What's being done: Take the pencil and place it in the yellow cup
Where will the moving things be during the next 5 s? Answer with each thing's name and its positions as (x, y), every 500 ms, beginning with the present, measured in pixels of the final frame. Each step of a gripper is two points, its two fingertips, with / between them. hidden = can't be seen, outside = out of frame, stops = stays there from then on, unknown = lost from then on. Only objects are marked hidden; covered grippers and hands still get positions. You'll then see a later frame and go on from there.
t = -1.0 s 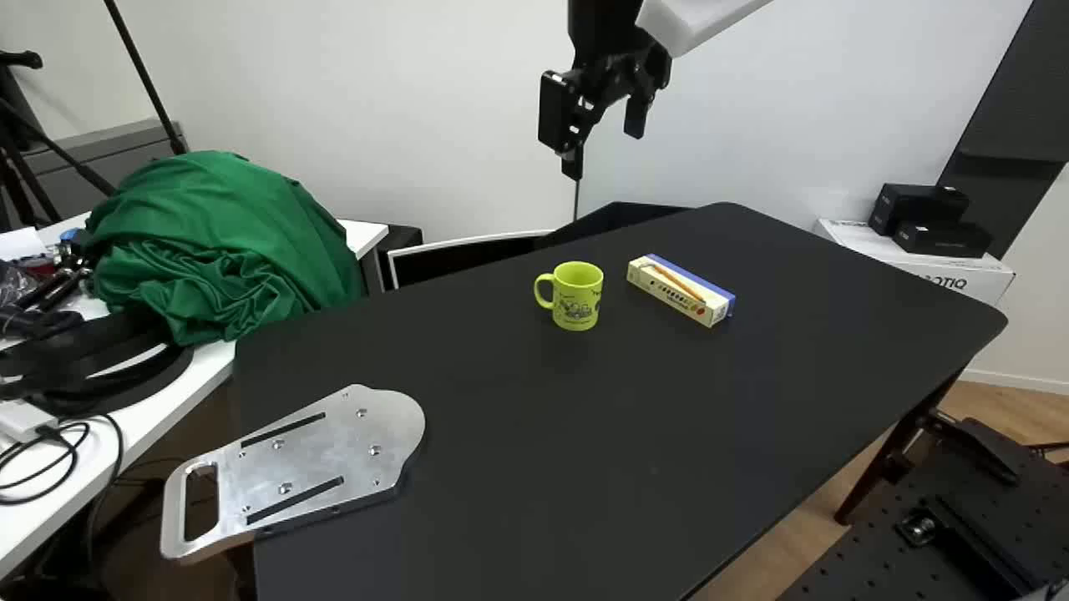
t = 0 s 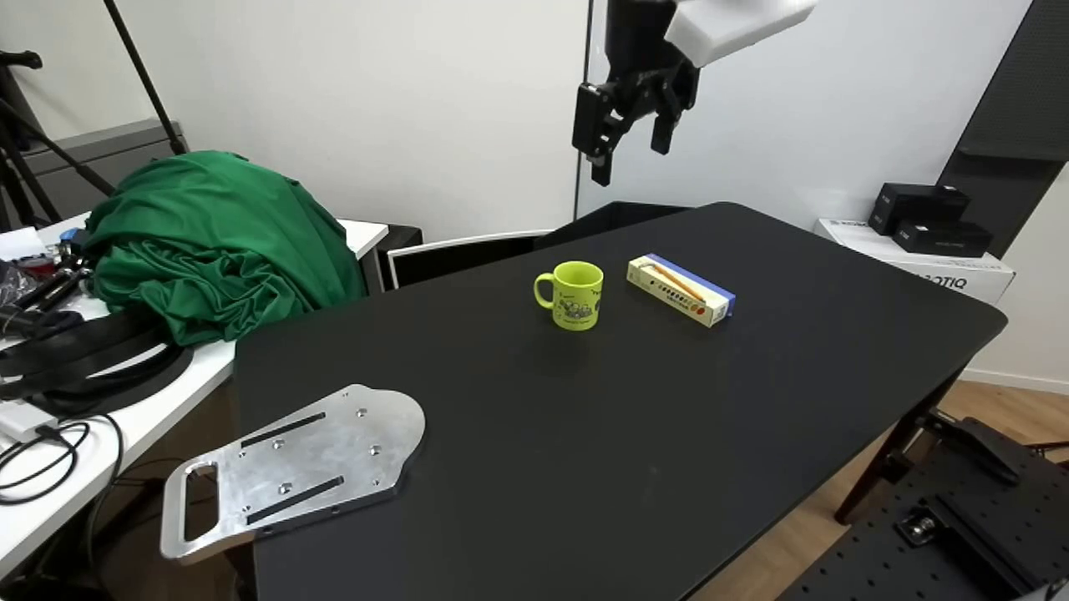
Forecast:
gripper: (656, 149)/(602, 178) (699, 183)/(652, 201) (709, 212)/(668, 227) (714, 227)/(672, 234) (710, 234)/(668, 240) (709, 234)/(668, 239) (704, 243)/(663, 246) (697, 255)/(657, 259) (688, 265)/(649, 269) (672, 270)/(651, 272) (661, 269)/(657, 269)

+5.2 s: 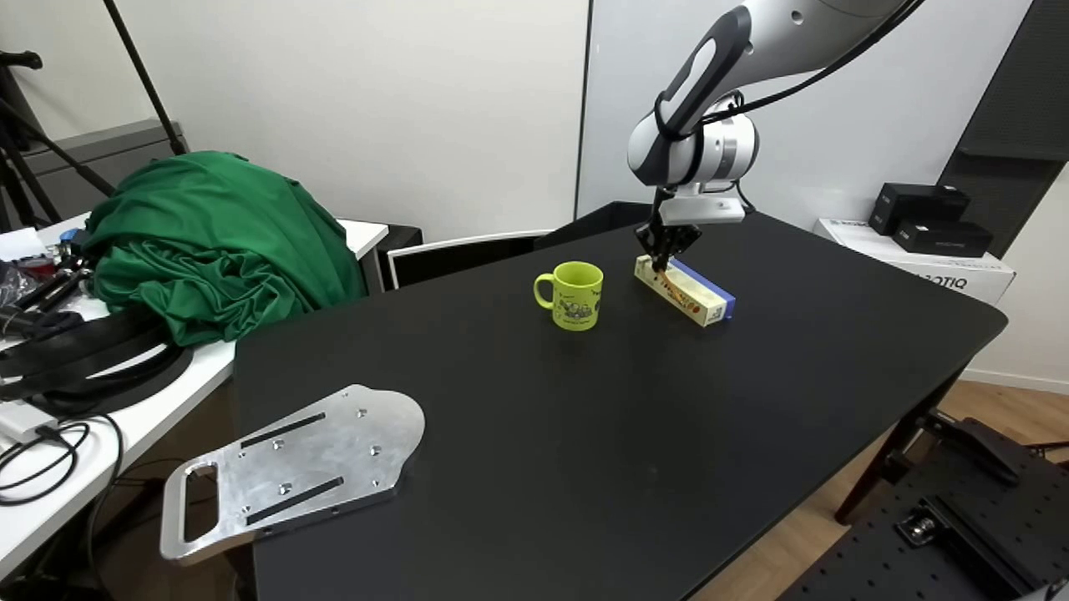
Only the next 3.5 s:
orange pencil: (670, 282) (657, 272) (642, 260) (617, 257) (592, 261) (582, 271) (573, 281) (566, 287)
gripper: (661, 269)/(657, 269) (654, 260)/(650, 260) (648, 266)/(643, 265) (624, 256)/(619, 254) (587, 271)/(582, 269) (571, 281)/(561, 274) (577, 273)/(547, 252) (583, 268)/(542, 243)

